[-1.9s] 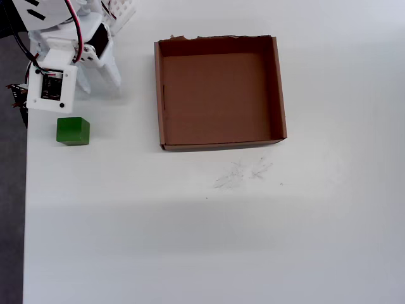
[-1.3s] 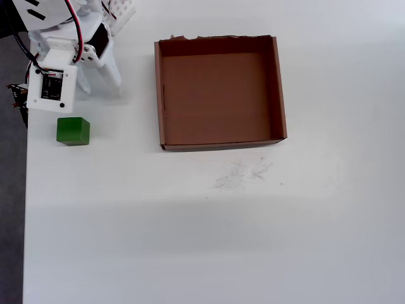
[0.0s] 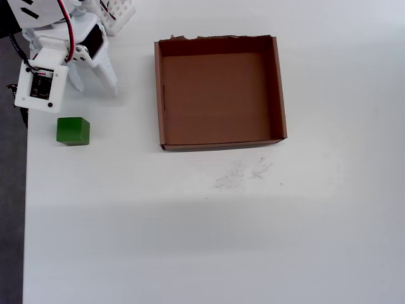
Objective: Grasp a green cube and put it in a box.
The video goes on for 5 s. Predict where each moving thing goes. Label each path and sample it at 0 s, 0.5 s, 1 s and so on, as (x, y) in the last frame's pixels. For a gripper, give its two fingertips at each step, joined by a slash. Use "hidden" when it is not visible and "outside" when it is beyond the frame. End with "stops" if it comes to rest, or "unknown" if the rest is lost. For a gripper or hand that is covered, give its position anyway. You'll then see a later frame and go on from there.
green cube: (73, 131) (73, 131) (73, 131) (73, 131) (73, 131) (73, 132) (110, 124) (148, 115) (185, 106) (189, 87) (185, 85)
gripper: (86, 89)/(100, 92) (54, 99)/(77, 101) (40, 137)/(65, 139) (54, 148)/(77, 149) (62, 146)/(77, 147) (64, 150)/(72, 150) (68, 142)/(75, 143) (113, 132)/(121, 133) (176, 117)/(185, 116) (180, 98)/(188, 97) (164, 88)/(182, 87)

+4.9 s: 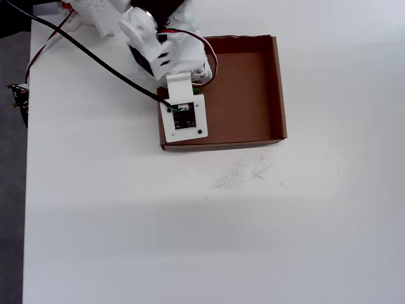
gripper: (169, 88)/(186, 87) (121, 101)/(139, 102) (90, 94)/(101, 94) (86, 91)/(95, 91) (87, 93)/(96, 92) (88, 92)/(97, 92) (89, 91)/(98, 91) stops

